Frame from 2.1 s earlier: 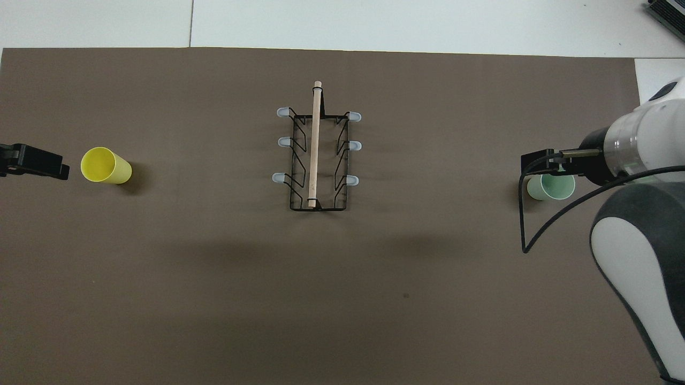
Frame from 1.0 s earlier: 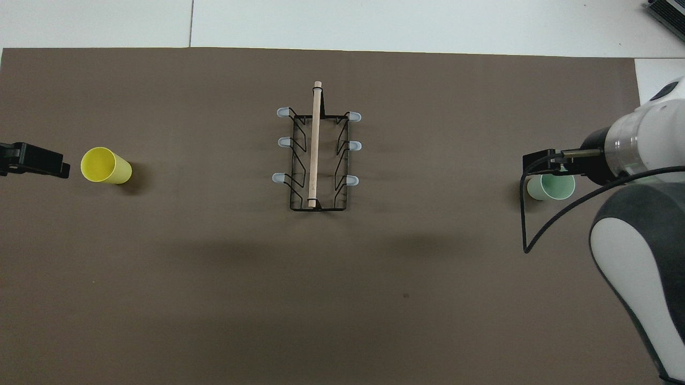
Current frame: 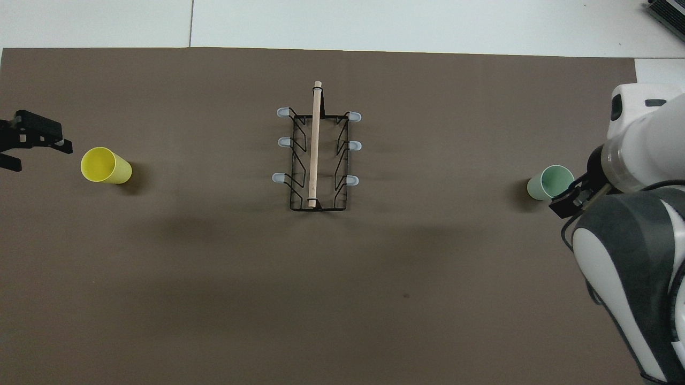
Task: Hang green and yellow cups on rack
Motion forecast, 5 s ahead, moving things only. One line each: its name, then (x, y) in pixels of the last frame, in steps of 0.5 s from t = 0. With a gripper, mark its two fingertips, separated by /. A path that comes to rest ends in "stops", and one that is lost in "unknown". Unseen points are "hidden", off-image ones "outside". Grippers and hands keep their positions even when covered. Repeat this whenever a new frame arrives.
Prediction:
yellow cup: (106, 166) (106, 166) (106, 166) (106, 166) (106, 166) (107, 165) (113, 161) (111, 157) (111, 127) (101, 112) (117, 112)
robot's left gripper: (66, 141)/(21, 163) (67, 131)/(38, 170) (69, 116)/(63, 157) (64, 135)/(62, 173) (85, 159)/(89, 195) (96, 155)/(109, 188) (116, 148)/(130, 181) (118, 143)/(128, 169) (112, 107)/(116, 137) (105, 91)/(100, 122) (120, 94)/(103, 123)
robot's right gripper: (601, 165)/(564, 203) (585, 165)/(561, 209) (546, 163)/(537, 206) (515, 162)/(520, 202) (503, 167)/(516, 202) (513, 167)/(528, 201) (520, 173)/(533, 208) (535, 170)/(547, 205) (544, 170)/(556, 205) (547, 171)/(557, 202) (550, 173)/(557, 198)

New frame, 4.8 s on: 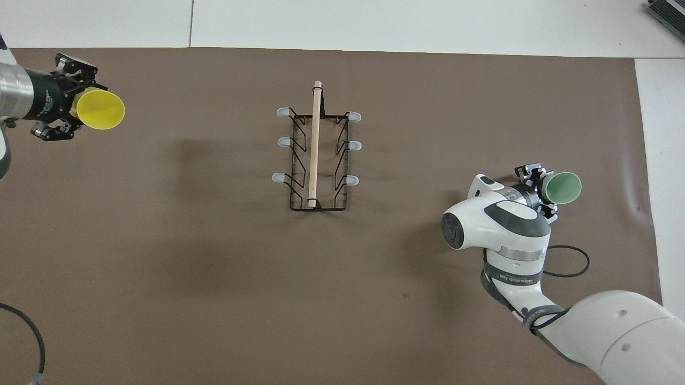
yellow cup: (98, 109) (150, 118) (184, 122) (245, 155) (264, 154) (274, 172) (281, 183) stops
green cup: (559, 188) (554, 190) (546, 192) (486, 188) (462, 190) (436, 171) (428, 163) (463, 177) (485, 183) (434, 180) (396, 178)
robot's left gripper: (104, 89)/(91, 120) (149, 98)/(127, 125) (208, 111)/(182, 130) (254, 133)/(226, 147) (281, 146)/(253, 160) (282, 155)/(254, 171) (288, 163)/(261, 177) (295, 164)/(257, 183) (290, 156)/(251, 176) (257, 134)/(212, 149) (201, 141)/(153, 144)
robot's right gripper: (549, 174)/(557, 198) (548, 176)/(550, 202) (515, 178)/(510, 207) (491, 174)/(480, 204) (452, 177)/(436, 207) (429, 149)/(413, 181) (421, 148)/(409, 183) (469, 156)/(459, 195) (476, 164)/(467, 204) (420, 158)/(409, 194) (370, 162)/(355, 195)

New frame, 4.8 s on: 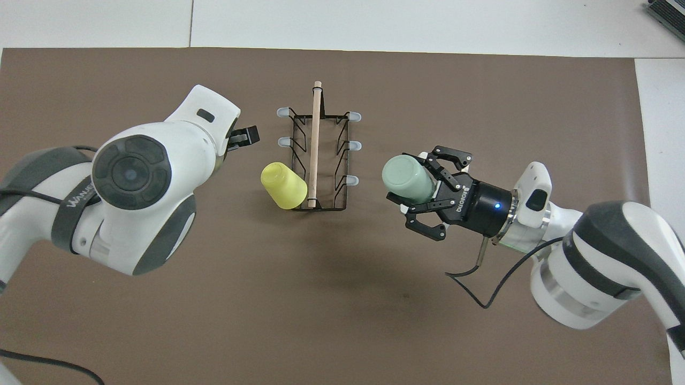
green cup: (409, 179) (382, 176) (356, 174) (350, 170) (343, 177) (343, 181) (349, 183) stops
robot's left gripper: (231, 134)/(184, 143) (171, 146)/(123, 144) (116, 151)/(66, 142) (83, 159)/(31, 148) (74, 165)/(21, 154) (76, 169)/(21, 159) (75, 174)/(20, 166) (77, 180)/(20, 175) stops
robot's right gripper: (384, 161)/(371, 195) (363, 164)/(348, 195) (344, 155)/(327, 184) (346, 152)/(330, 179) (333, 164)/(316, 189) (342, 163)/(322, 194) (347, 152)/(322, 188) (364, 139)/(338, 182) (428, 136)/(413, 188) (498, 173)/(496, 222) (537, 188)/(522, 230)

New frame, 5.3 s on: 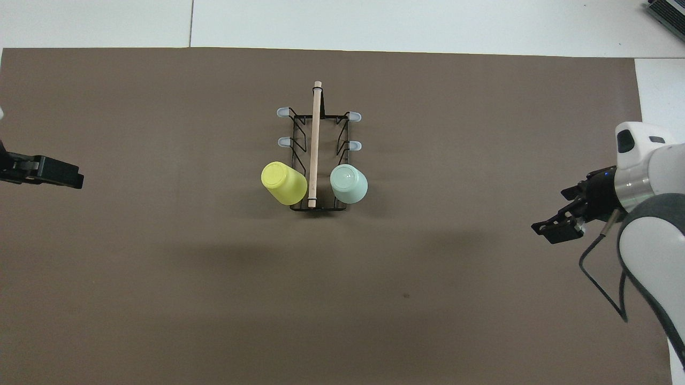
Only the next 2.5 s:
robot's right gripper: (562, 197)/(536, 229) (572, 199)/(537, 223) (588, 194)/(543, 207) (583, 192)/(538, 200) (584, 199)/(538, 204) (590, 197)/(543, 200)

